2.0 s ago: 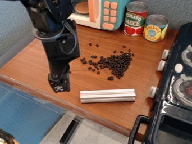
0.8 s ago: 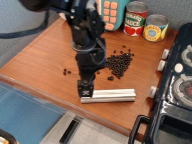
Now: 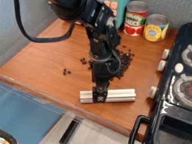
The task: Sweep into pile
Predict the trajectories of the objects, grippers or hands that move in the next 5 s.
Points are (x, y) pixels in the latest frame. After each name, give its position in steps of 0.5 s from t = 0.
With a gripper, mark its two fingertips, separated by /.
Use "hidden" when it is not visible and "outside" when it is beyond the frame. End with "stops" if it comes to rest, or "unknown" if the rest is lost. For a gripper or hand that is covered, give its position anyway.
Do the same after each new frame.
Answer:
silver aluminum bar: (108, 96) (108, 96) (108, 96) (108, 94) (109, 91) (114, 78) (117, 66) (112, 69) (107, 71) (108, 64) (116, 56)
pile of black beans: (113, 63) (113, 63) (113, 63) (113, 63) (113, 63) (113, 62) (110, 57) stops
black robot gripper: (100, 101)/(100, 83) (103, 108)/(102, 88) (105, 108)/(105, 91) (110, 102)/(110, 91) (111, 98)/(110, 89) (118, 84)/(116, 76) (121, 72)/(118, 63) (116, 74)/(113, 66) (111, 77)/(107, 69) (113, 70)/(108, 62) (121, 63)/(113, 57)

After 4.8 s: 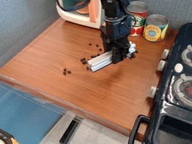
silver aluminum bar: (112, 56) (122, 55) (133, 55) (137, 55) (139, 55) (140, 54) (142, 54) (141, 53) (135, 52) (128, 50) (118, 52)
pile of black beans: (109, 57) (109, 57) (109, 57) (109, 57) (109, 57) (109, 57) (109, 57) (109, 57) (108, 57) (107, 57) (101, 58)
black robot gripper: (117, 62)/(111, 55) (127, 63)/(116, 59) (138, 63)/(127, 60) (143, 63)/(132, 61) (144, 62)/(133, 60) (145, 61)/(134, 59) (147, 60)/(135, 58) (146, 59)/(135, 57) (140, 58)/(129, 56) (133, 56)/(122, 55) (124, 58)/(113, 57)

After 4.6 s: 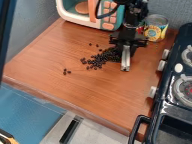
silver aluminum bar: (127, 50) (116, 52) (106, 55) (93, 56) (79, 56) (79, 55) (98, 53) (116, 51) (126, 49) (123, 48) (114, 48)
pile of black beans: (107, 57) (100, 58) (93, 59) (82, 60) (69, 61) (65, 61) stops
black robot gripper: (132, 56)/(121, 55) (122, 58)/(111, 58) (112, 60)/(100, 60) (99, 60)/(88, 61) (85, 60)/(73, 61) (84, 60)/(73, 61) (103, 58)/(92, 59) (122, 57)/(111, 57) (132, 55)/(121, 55) (129, 53)/(118, 54) (120, 52)/(109, 54)

